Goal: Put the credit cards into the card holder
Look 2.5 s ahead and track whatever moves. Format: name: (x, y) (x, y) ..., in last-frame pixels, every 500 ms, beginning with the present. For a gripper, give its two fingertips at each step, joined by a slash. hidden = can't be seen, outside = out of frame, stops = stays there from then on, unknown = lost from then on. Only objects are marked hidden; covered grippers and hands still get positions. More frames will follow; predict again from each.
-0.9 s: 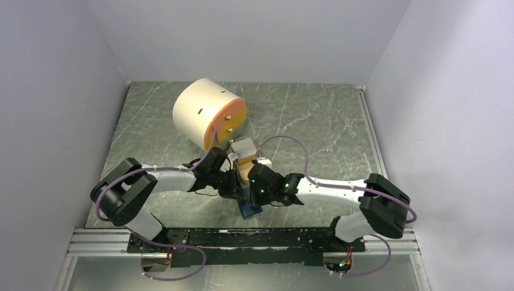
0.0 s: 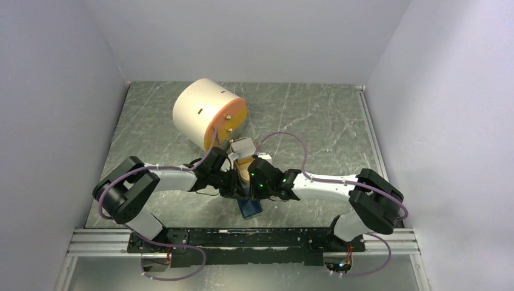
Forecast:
robot's left gripper: (246, 198)/(247, 197) (247, 198)/(247, 198) (247, 198)/(247, 198) (247, 199)/(247, 198) (247, 199)/(247, 199) (245, 163)/(249, 162)
robot's right gripper: (249, 196)/(252, 196) (250, 198)/(252, 197) (250, 198)/(252, 198) (250, 200)/(251, 200) (250, 201)/(251, 201) (251, 181)/(265, 179)

